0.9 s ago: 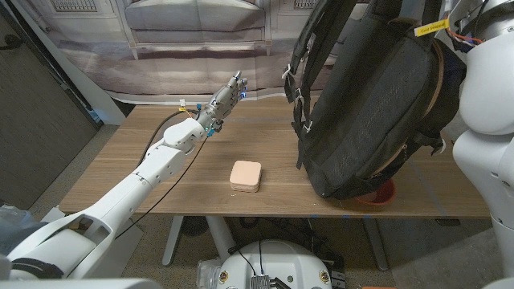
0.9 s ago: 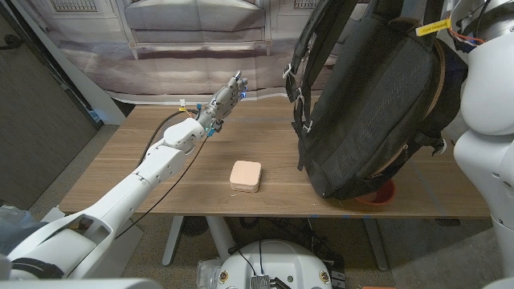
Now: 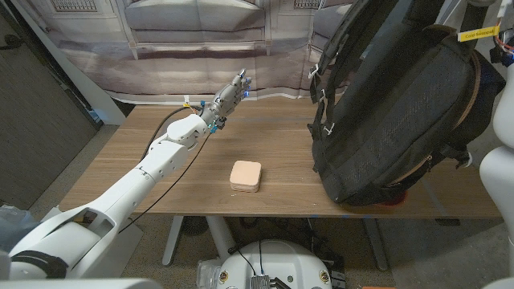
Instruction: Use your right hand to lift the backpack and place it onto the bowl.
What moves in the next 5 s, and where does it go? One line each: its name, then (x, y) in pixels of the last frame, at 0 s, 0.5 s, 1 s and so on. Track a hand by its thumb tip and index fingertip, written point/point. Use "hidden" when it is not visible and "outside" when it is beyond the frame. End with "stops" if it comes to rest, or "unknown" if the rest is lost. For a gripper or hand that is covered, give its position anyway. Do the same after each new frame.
black backpack: (402, 107) (410, 113) (413, 120) (408, 128) (402, 137) (398, 143) (390, 150) (386, 155) (383, 159) (379, 163) (378, 167)
right robot hand: outside outside (460, 8)/(474, 2) (454, 24)/(461, 14) (450, 41)/(455, 31) (447, 57)/(451, 48) (439, 71)/(442, 63) (436, 81)/(439, 74) (435, 90)/(438, 85) (434, 100)/(437, 96) (433, 109)/(438, 105)

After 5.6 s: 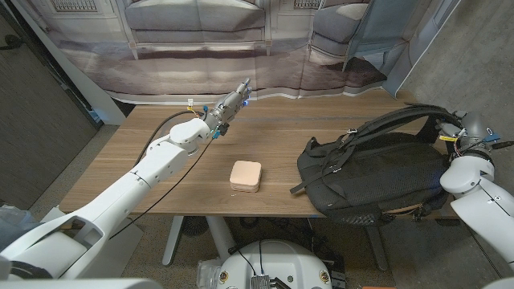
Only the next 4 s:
right robot hand: (433, 121)/(438, 117) (433, 124)/(439, 121) (431, 126)/(439, 122) (425, 127)/(439, 120) (420, 128)/(439, 118) (420, 129)/(439, 116) (422, 129)/(445, 112) (426, 123)/(451, 106) (430, 118)/(457, 100)

